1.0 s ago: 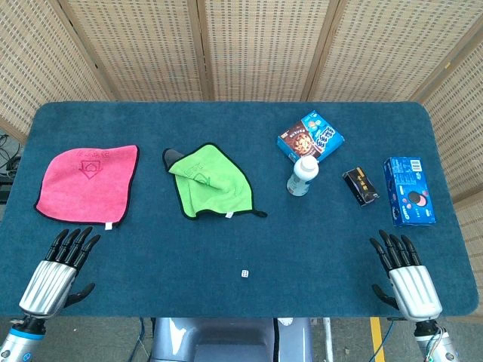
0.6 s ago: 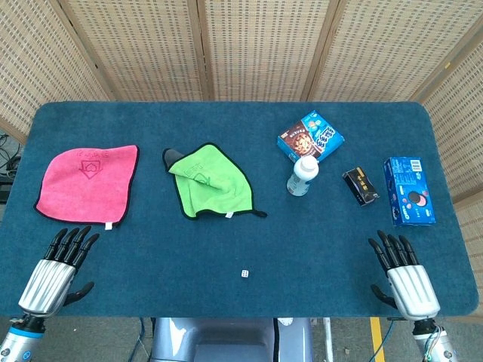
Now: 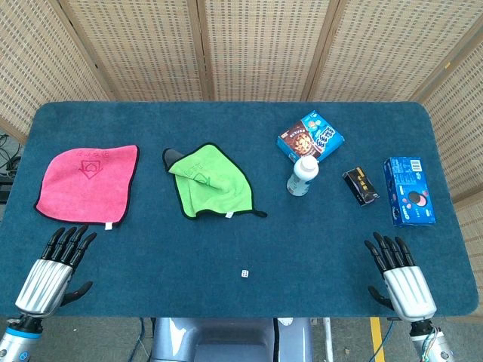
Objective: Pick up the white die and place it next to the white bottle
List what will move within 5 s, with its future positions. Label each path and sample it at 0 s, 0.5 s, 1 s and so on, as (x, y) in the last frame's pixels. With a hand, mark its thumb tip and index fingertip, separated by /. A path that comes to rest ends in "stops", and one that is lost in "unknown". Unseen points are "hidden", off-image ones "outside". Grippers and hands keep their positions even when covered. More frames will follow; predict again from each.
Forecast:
right hand: (369, 287)/(365, 241) (368, 284)/(365, 238) (345, 269)/(336, 224) (316, 270)/(300, 229) (288, 283)/(267, 248) (272, 284)/(251, 252) (260, 288)/(244, 265) (254, 291)/(238, 268) (251, 290)/(236, 268) (250, 287)/(238, 267) (251, 286)/(240, 266)

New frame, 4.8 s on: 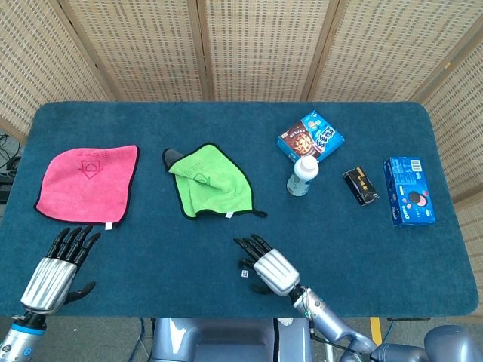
white die: (244, 274) (244, 274) (244, 274) (244, 274) (244, 274) (244, 274) (244, 272) (246, 275) (247, 260) (264, 238) (295, 217)
left hand: (95, 283)/(100, 234) (96, 283)/(101, 234) (97, 283)/(102, 234) (96, 283)/(101, 234) (96, 283)/(101, 234) (97, 284)/(103, 235) (98, 285)/(105, 236) (98, 285)/(105, 236) (98, 285)/(105, 236) (99, 286)/(106, 238) (101, 287)/(108, 239)
right hand: (251, 287)/(240, 266) (251, 284)/(241, 265) (251, 284)/(241, 265) (248, 284)/(240, 267) (246, 282)/(239, 268) (245, 281)/(240, 268) (247, 277)/(243, 268) (248, 280)/(244, 270) (249, 265)/(245, 256) (266, 243)/(263, 232) (297, 222)/(296, 212)

